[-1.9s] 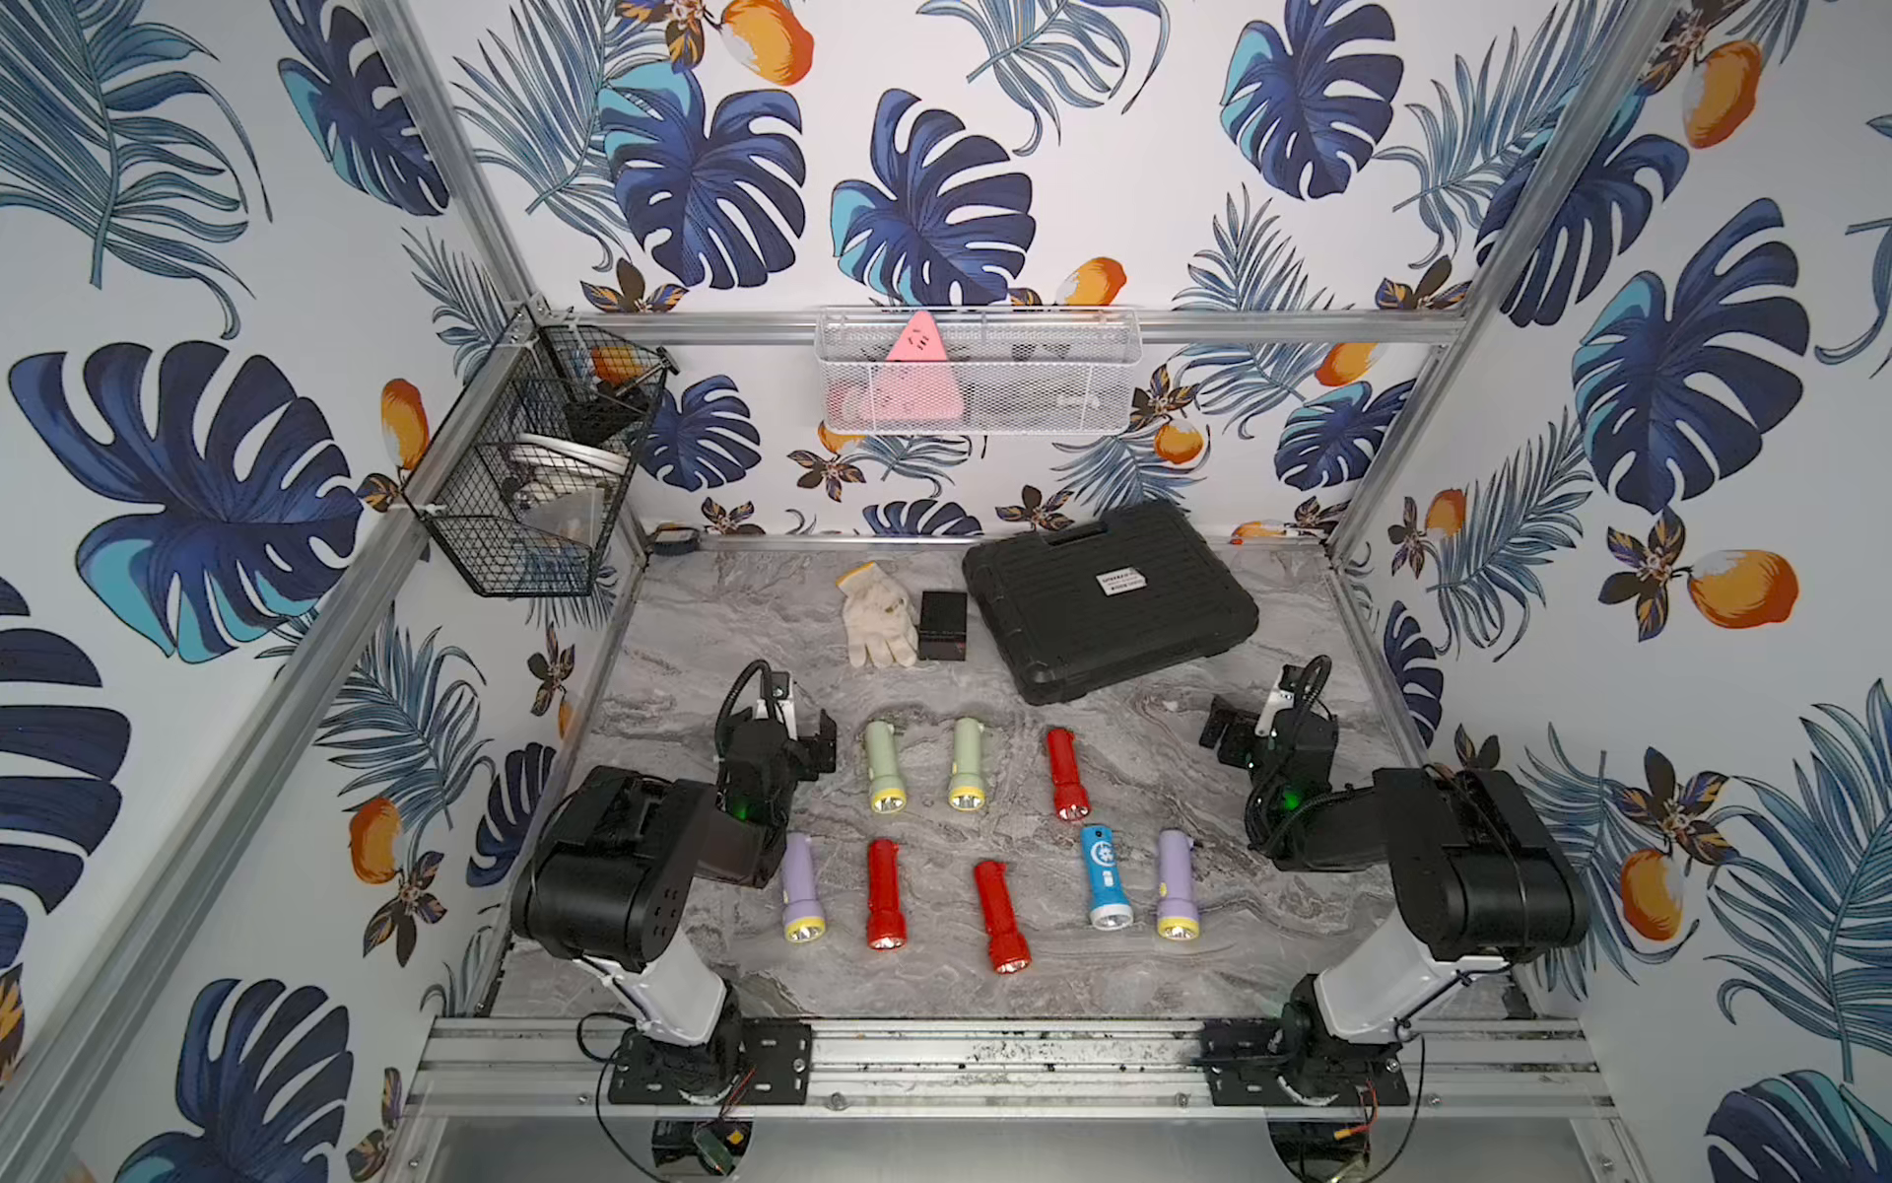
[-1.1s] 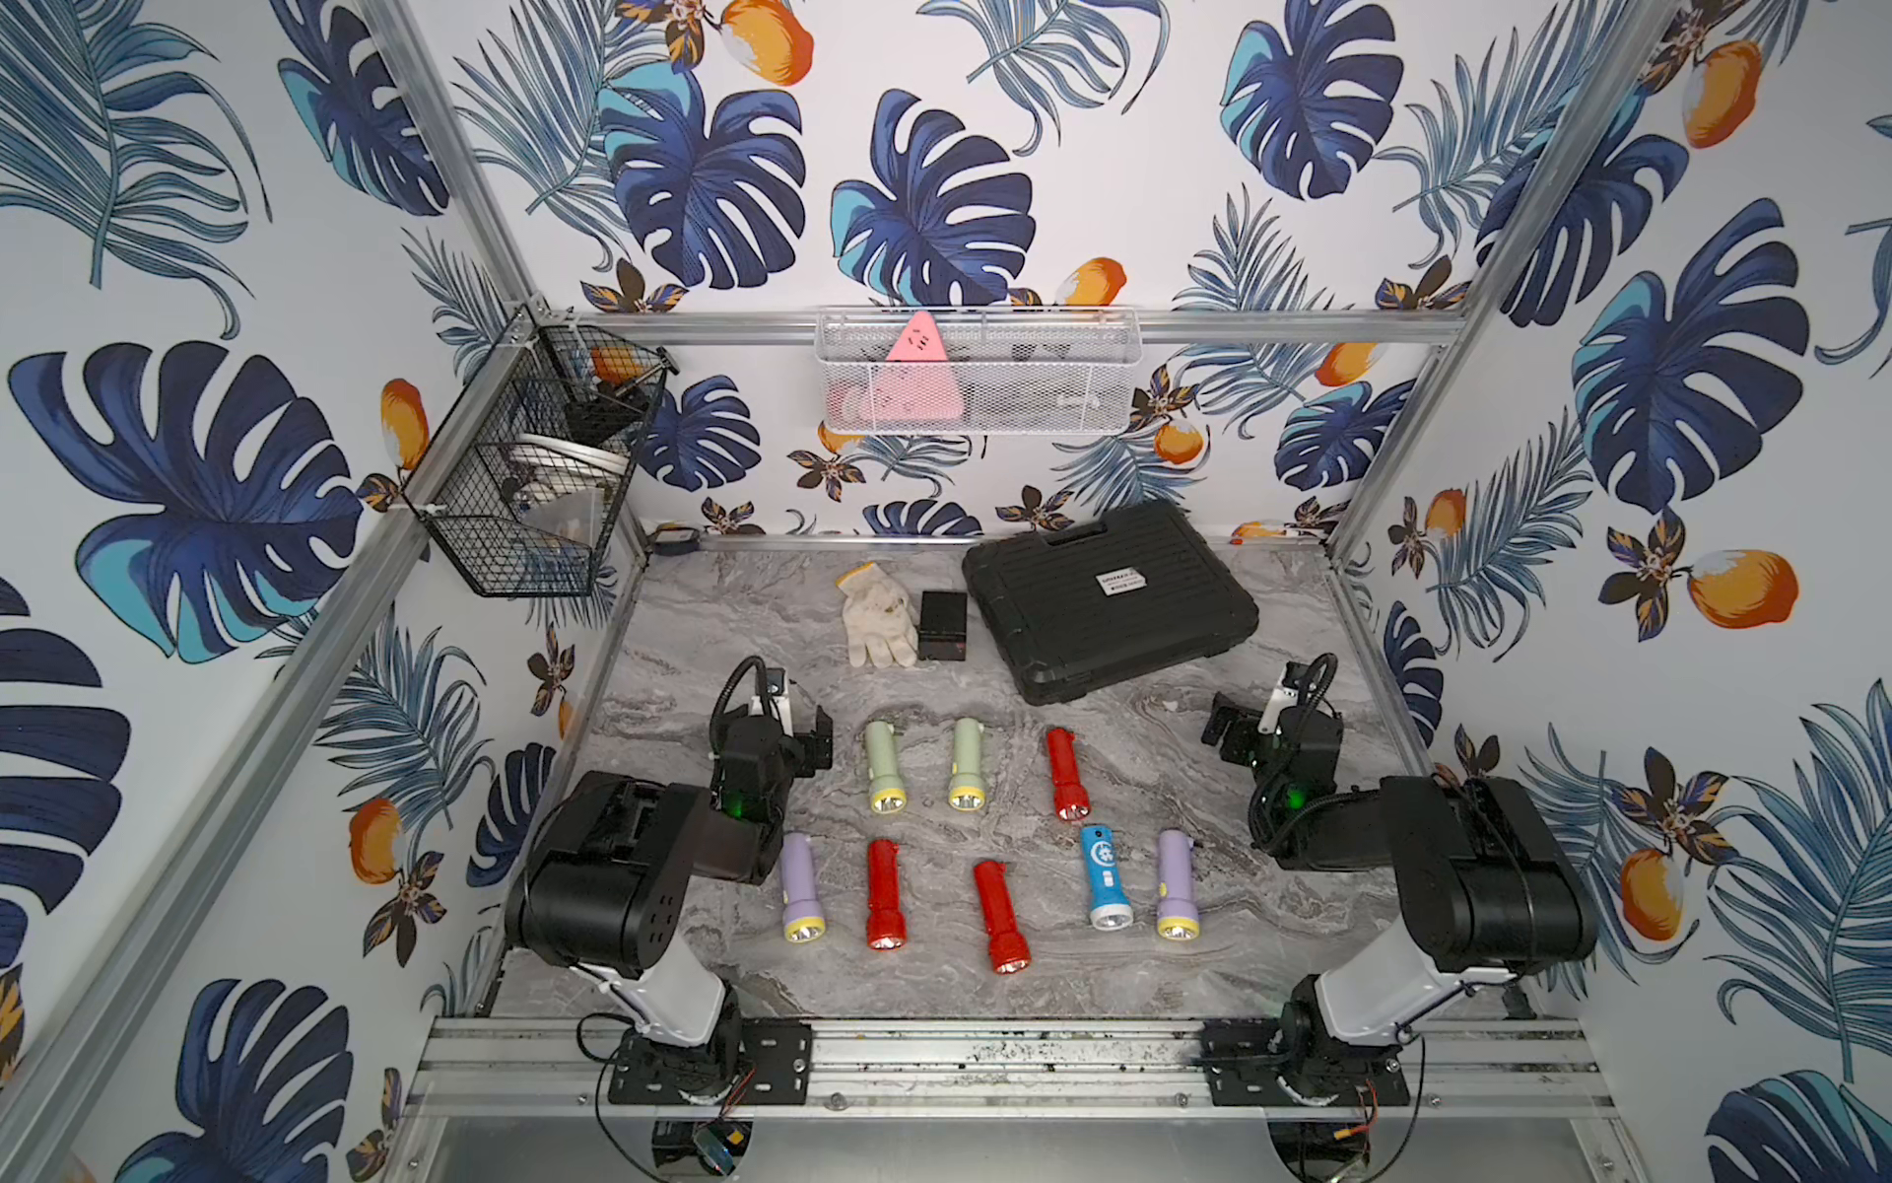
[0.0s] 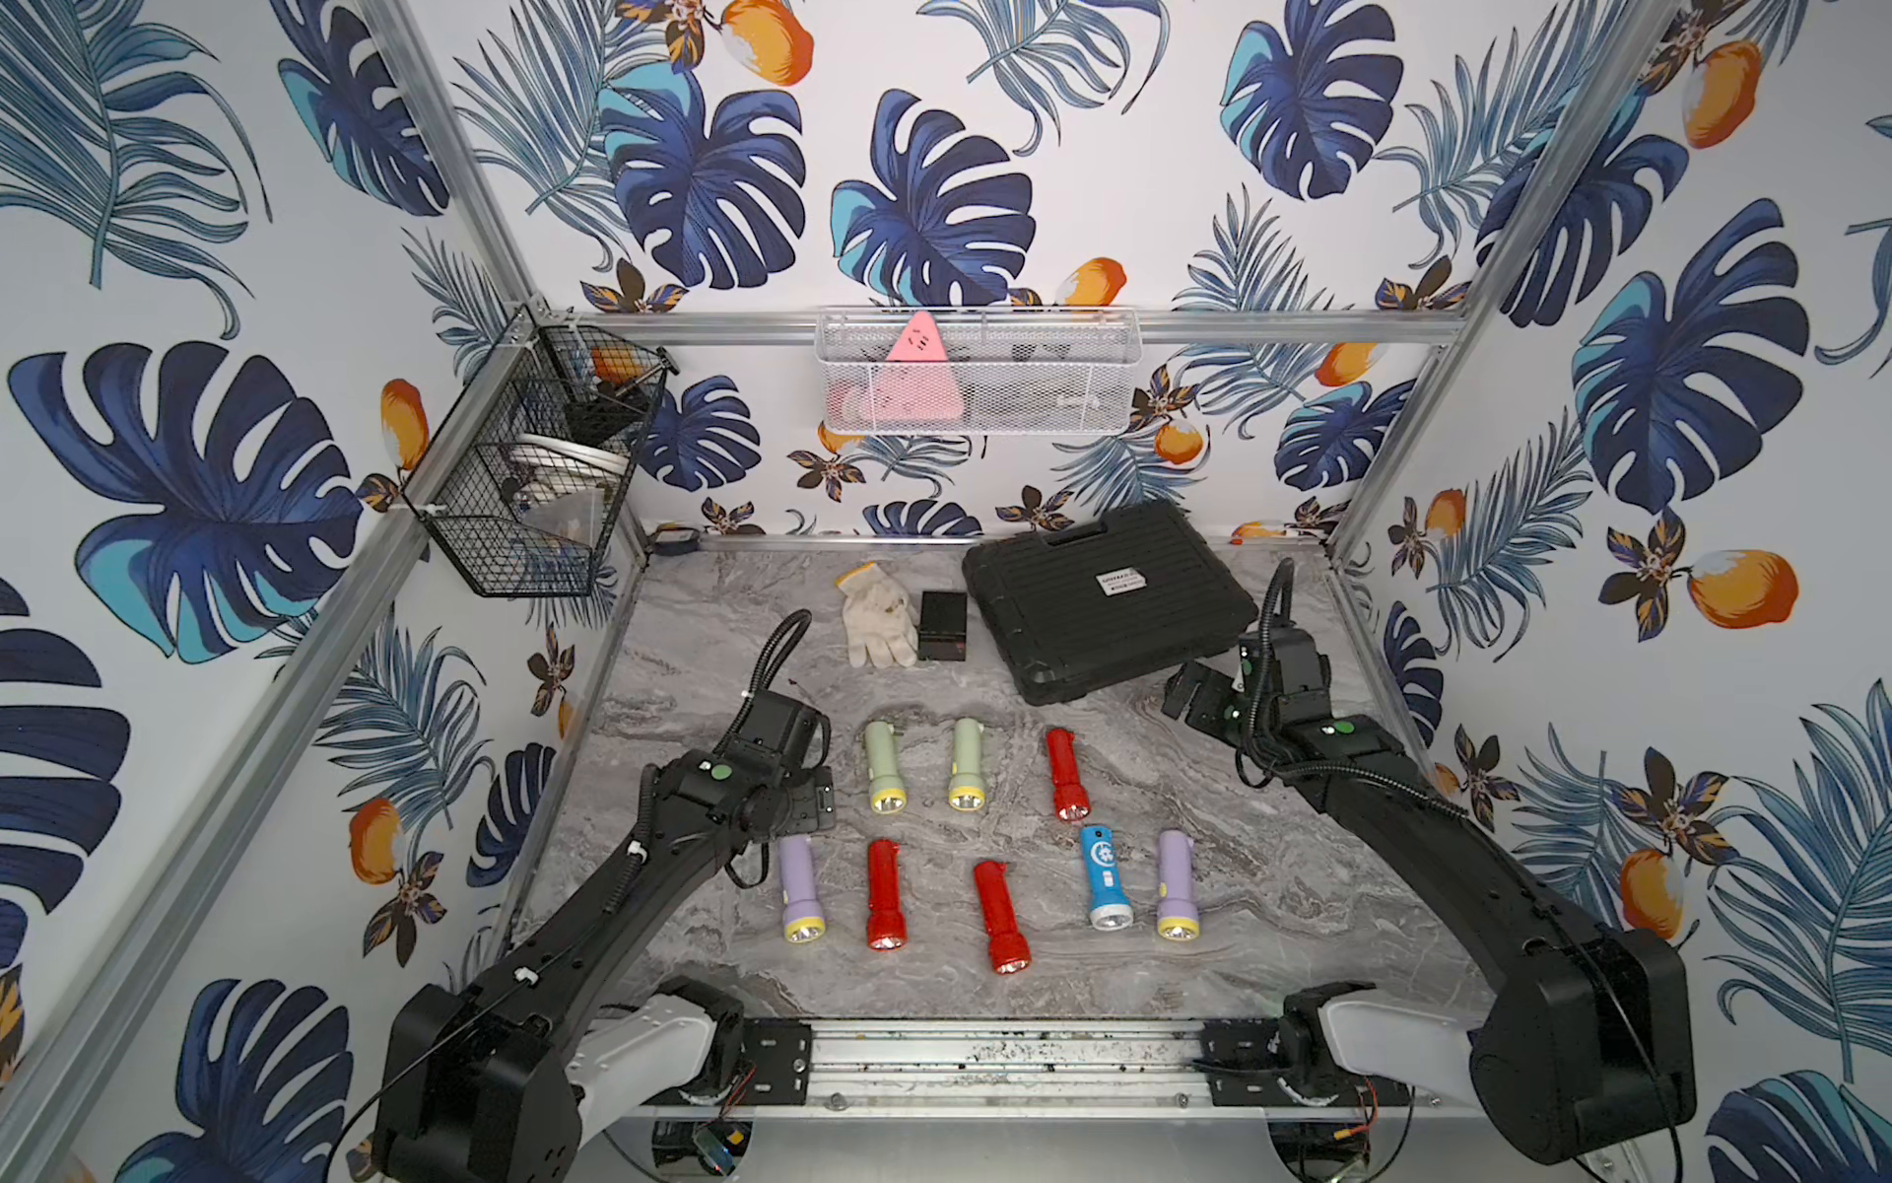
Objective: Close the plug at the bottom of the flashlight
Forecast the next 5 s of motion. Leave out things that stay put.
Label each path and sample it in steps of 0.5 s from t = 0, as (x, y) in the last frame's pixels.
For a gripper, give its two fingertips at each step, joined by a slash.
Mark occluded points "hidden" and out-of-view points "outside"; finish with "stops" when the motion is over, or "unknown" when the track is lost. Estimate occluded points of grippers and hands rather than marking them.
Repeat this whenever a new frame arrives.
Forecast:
purple flashlight with yellow head: (801, 887) (801, 887) (801, 887) (801, 887) (807, 876) (854, 731) (937, 686) (952, 722) (959, 736) (967, 751) (973, 763)
robot's left gripper: (741, 812)/(817, 802) (762, 871)/(823, 852) (771, 887)/(823, 871) (775, 888)/(815, 875) (785, 874)/(811, 865) (847, 711)/(874, 708) (943, 667)/(963, 673) (964, 698)/(978, 718) (976, 722)/(985, 747) (991, 734)/(996, 762) (993, 739)/(998, 767)
robot's right gripper: (1171, 684)/(1238, 716) (1144, 705)/(1213, 731) (1141, 708)/(1210, 733) (1136, 714)/(1205, 739) (1136, 712)/(1205, 738) (1121, 651)/(1190, 669) (1097, 632)/(1157, 637) (1049, 657)/(1069, 637) (1008, 685)/(1006, 652) (994, 717)/(988, 682) (988, 729)/(981, 696)

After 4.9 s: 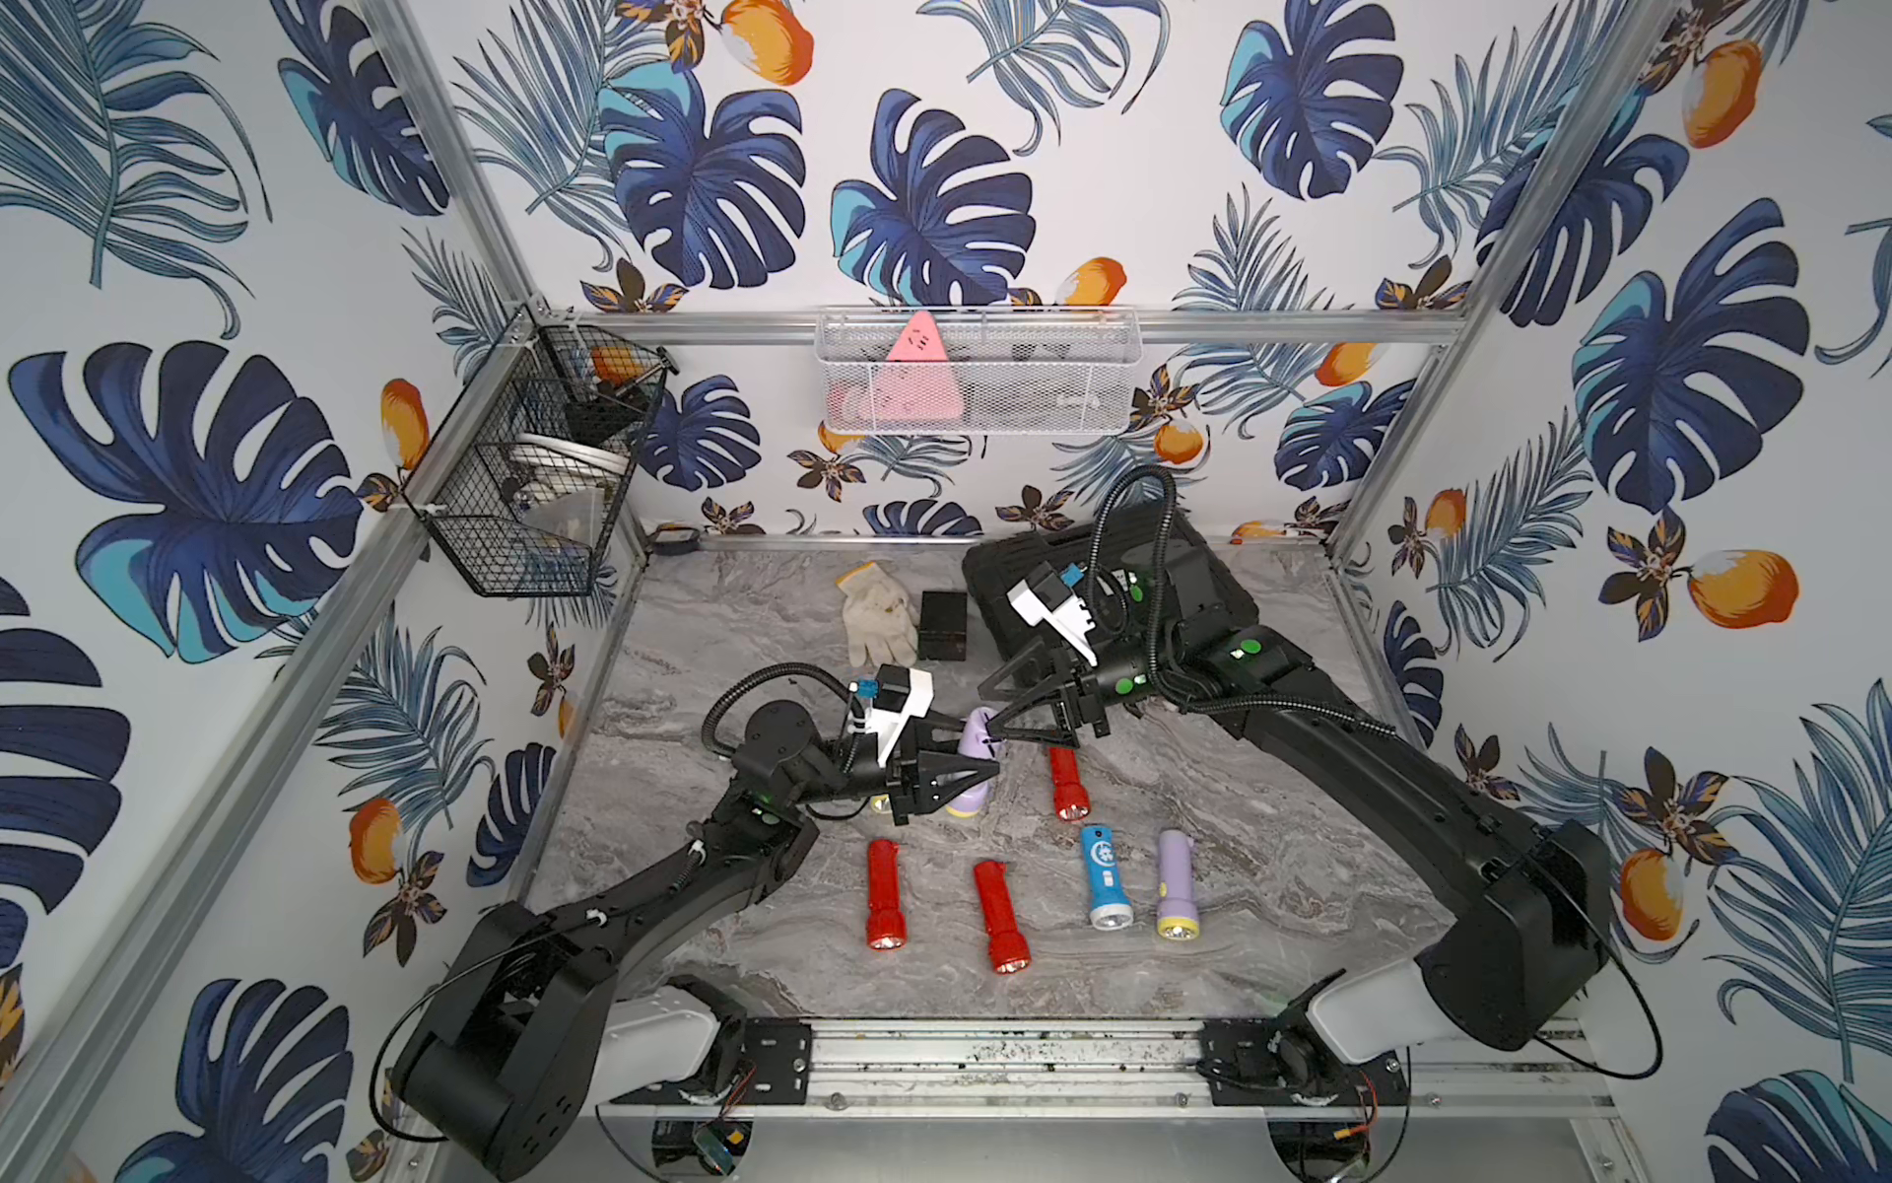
purple flashlight with yellow head: (973, 763) (973, 763) (973, 763) (973, 763) (976, 775) (978, 783) (975, 782) (975, 775) (973, 765) (916, 740) (852, 726)
robot's left gripper: (993, 739)/(997, 766) (994, 739)/(998, 766) (993, 739)/(998, 767) (993, 741)/(998, 768) (995, 744)/(999, 772) (1000, 758)/(1001, 784) (995, 766)/(997, 792) (994, 747)/(998, 775) (996, 742)/(1001, 770) (932, 732)/(952, 750) (835, 676)/(861, 680)
robot's right gripper: (988, 728)/(981, 694) (985, 731)/(979, 707) (990, 733)/(982, 706) (986, 730)/(981, 711) (986, 731)/(981, 714) (980, 736)/(975, 725) (977, 737)/(975, 733) (978, 698)/(977, 683) (986, 662)/(1021, 615) (1074, 638)/(1138, 637) (1099, 644)/(1164, 652)

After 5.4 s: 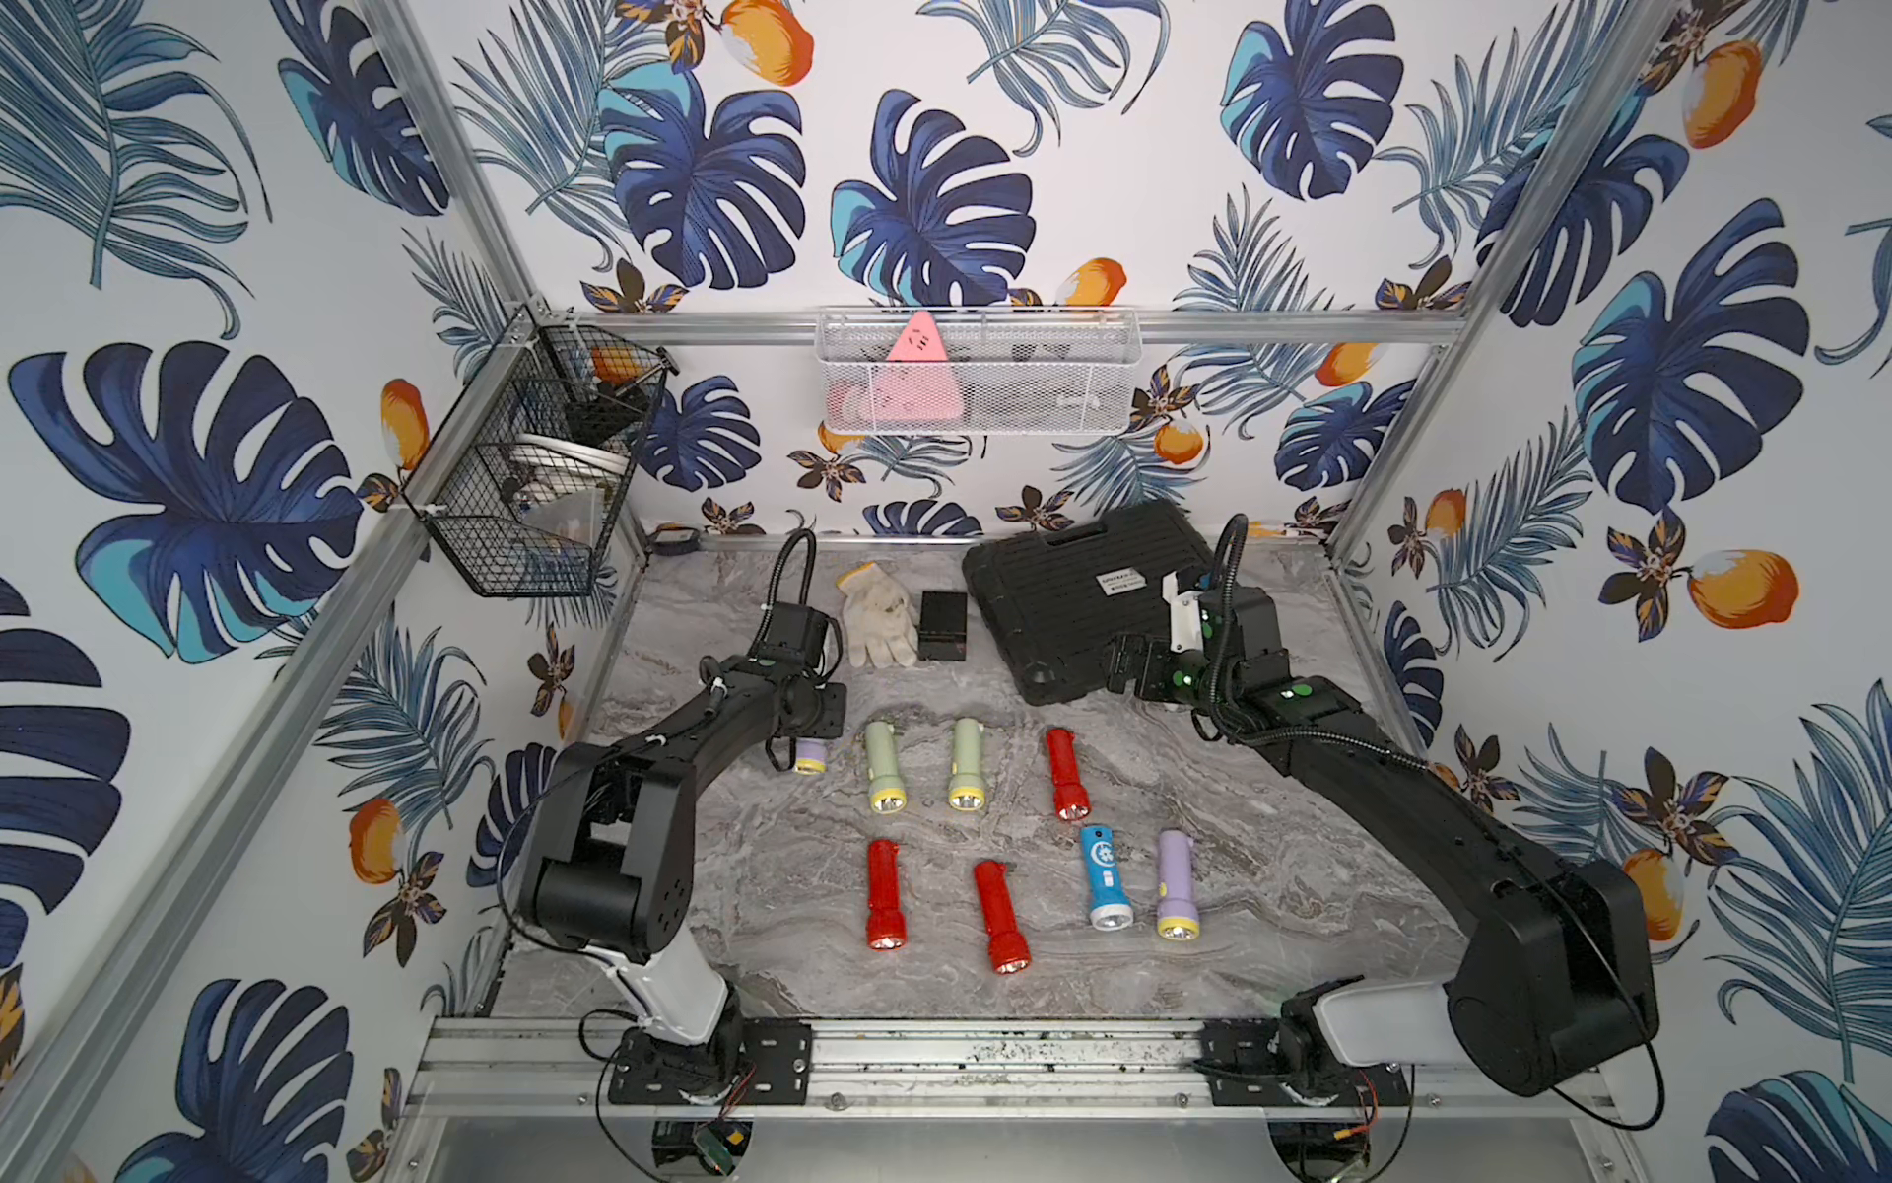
pale green flashlight: (884, 766) (884, 766) (884, 766) (884, 766) (884, 766) (884, 766) (884, 766) (885, 762) (890, 742) (906, 741) (922, 740)
robot's left gripper: (807, 715)/(833, 717) (813, 742)/(837, 743) (813, 744)/(837, 744) (800, 731)/(850, 730) (823, 724)/(871, 721) (854, 749)/(903, 749) (863, 763)/(907, 765) (872, 757)/(900, 759) (889, 734)/(913, 736) (906, 683)/(931, 687) (931, 682)/(952, 692)
robot's right gripper: (1097, 651)/(1161, 659) (1096, 654)/(1161, 662) (1099, 652)/(1164, 658) (1099, 652)/(1164, 658) (1101, 653)/(1166, 659) (1102, 657)/(1168, 663) (1103, 655)/(1170, 660) (1105, 653)/(1173, 658) (1108, 652)/(1176, 656) (1101, 636)/(1167, 640) (1065, 631)/(1114, 624)

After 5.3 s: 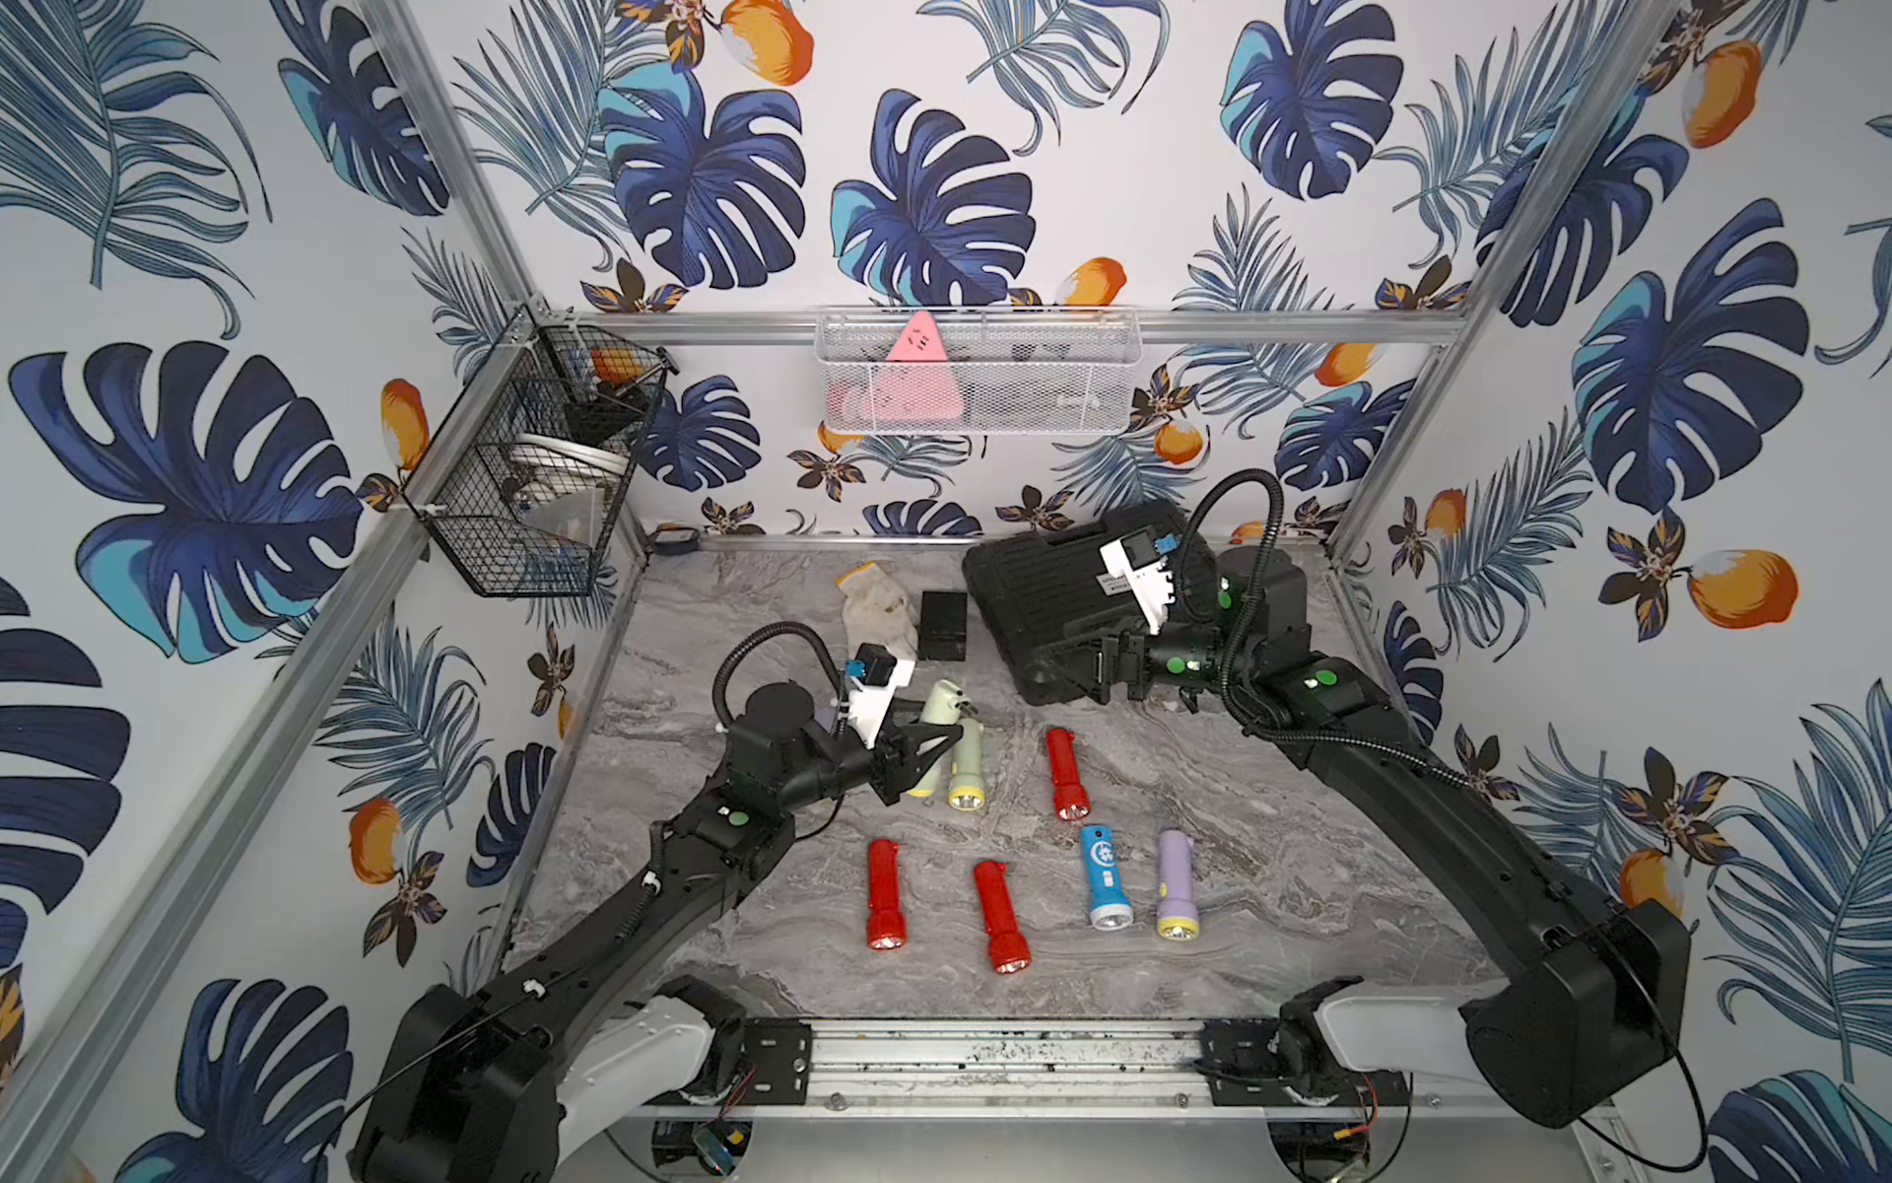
pale green flashlight: (931, 739) (953, 758) (968, 772) (970, 778) stops
robot's left gripper: (944, 713)/(960, 731) (977, 728)/(984, 754) (990, 750)/(993, 779) (992, 752)/(996, 780) stops
robot's right gripper: (1036, 655)/(1063, 631) (1014, 704)/(1017, 665) (994, 719)/(994, 686) (990, 739)/(988, 708) (988, 741)/(986, 716) (985, 745)/(982, 729) (983, 739)/(981, 731) (981, 730)/(981, 728) (995, 679)/(996, 674) (1020, 715)/(1026, 671) (1002, 740)/(996, 700)

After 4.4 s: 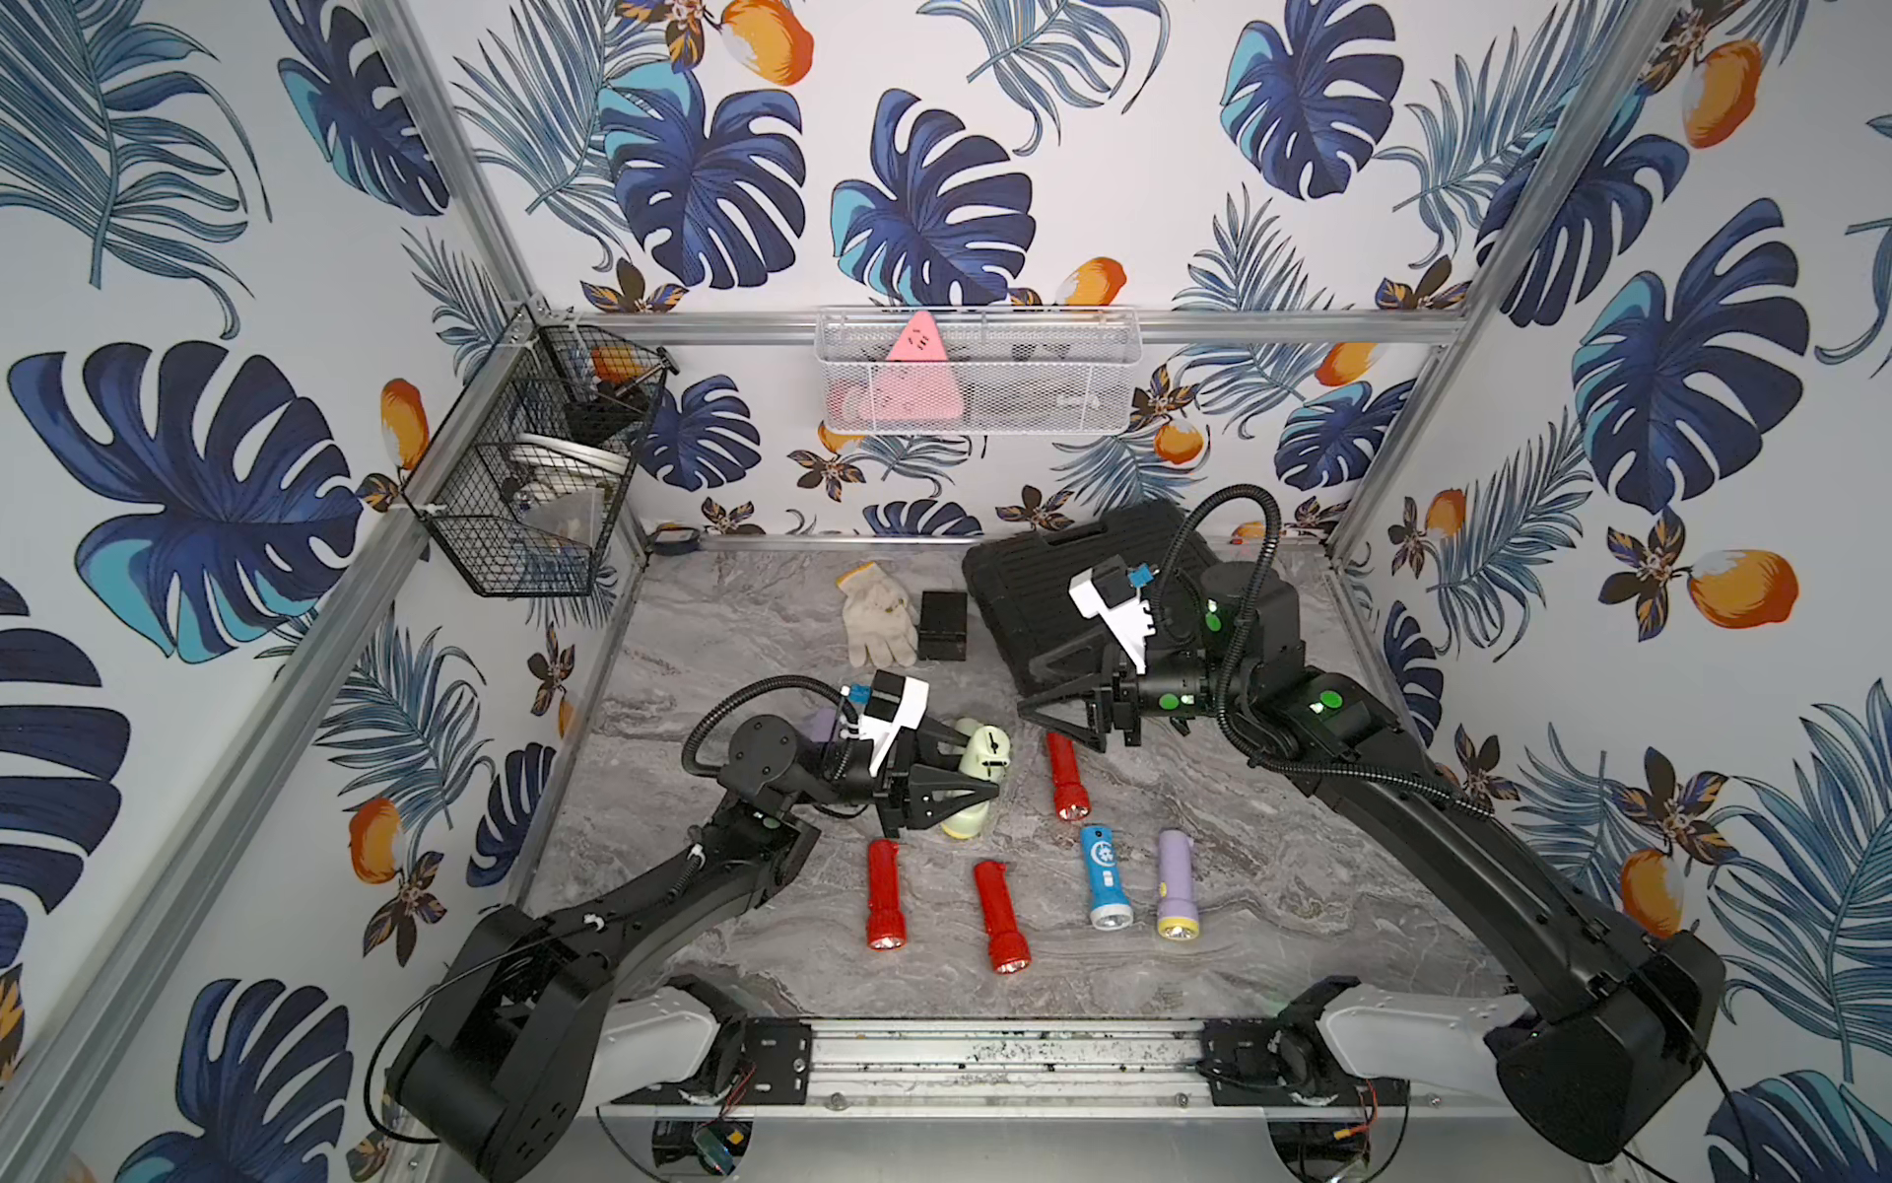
pale green flashlight: (976, 781) (979, 784) (979, 784) (979, 786) (979, 793) (979, 794) (979, 787) (979, 779) (950, 754) (912, 736) (900, 741)
robot's left gripper: (999, 758)/(997, 788) (1002, 760)/(1000, 789) (1005, 758)/(1000, 786) (1003, 763)/(1000, 791) (1005, 768)/(1001, 796) (1003, 768)/(1001, 795) (1004, 763)/(1001, 793) (1003, 759)/(1002, 788) (966, 725)/(982, 743) (908, 709)/(933, 715) (888, 725)/(913, 728)
robot's right gripper: (1019, 707)/(1030, 668) (1006, 737)/(1002, 695) (998, 744)/(992, 711) (990, 744)/(985, 719) (988, 740)/(985, 729) (985, 734)/(984, 732) (995, 683)/(996, 677) (1011, 643)/(1048, 618) (1132, 627)/(1195, 644) stops

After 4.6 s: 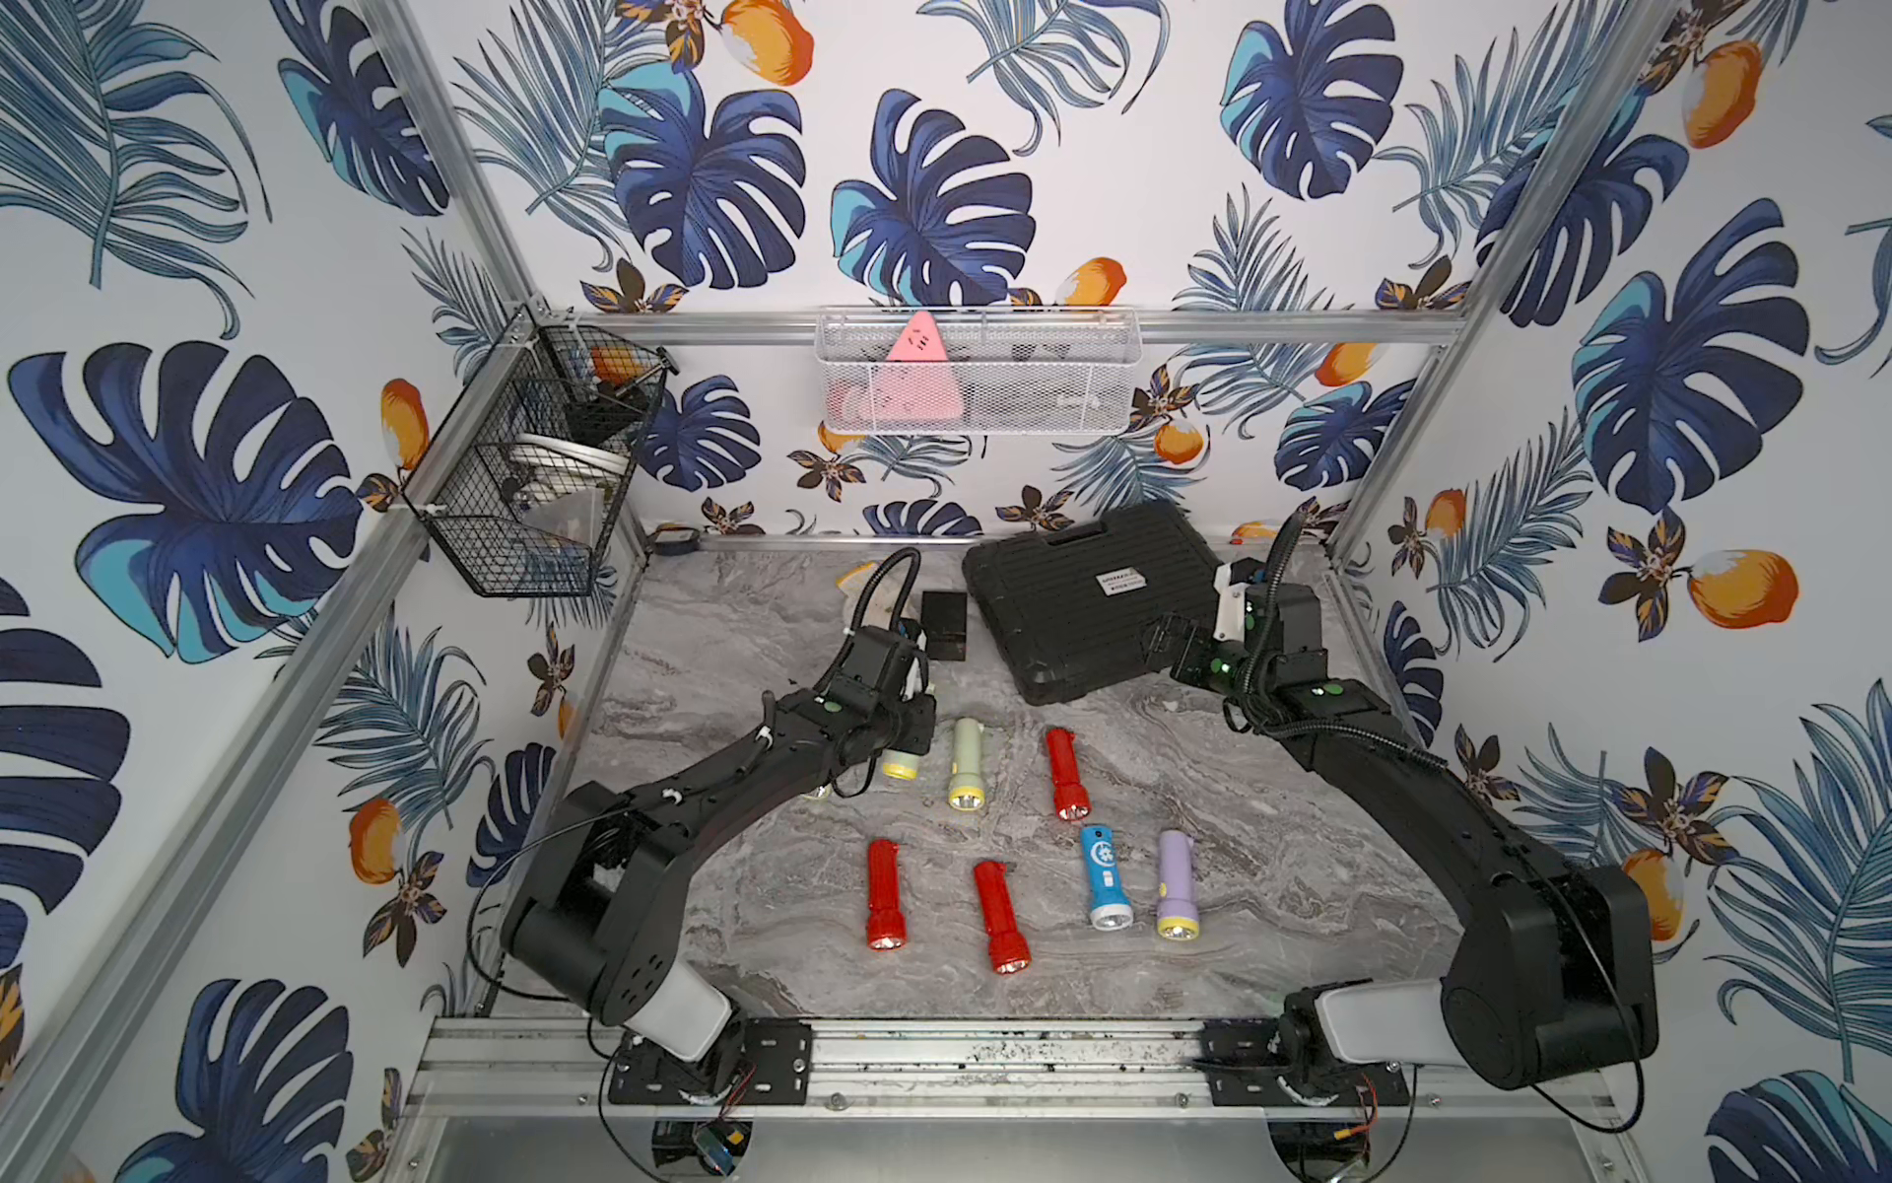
robot's left gripper: (905, 711)/(930, 716) (891, 729)/(915, 732) (890, 742)/(914, 744) (883, 723)/(928, 727) (939, 727)/(985, 735) (945, 742)/(989, 756) (951, 748)/(989, 761) (957, 753)/(986, 764) (962, 751)/(985, 759) (975, 712)/(999, 722) (982, 693)/(1005, 709)

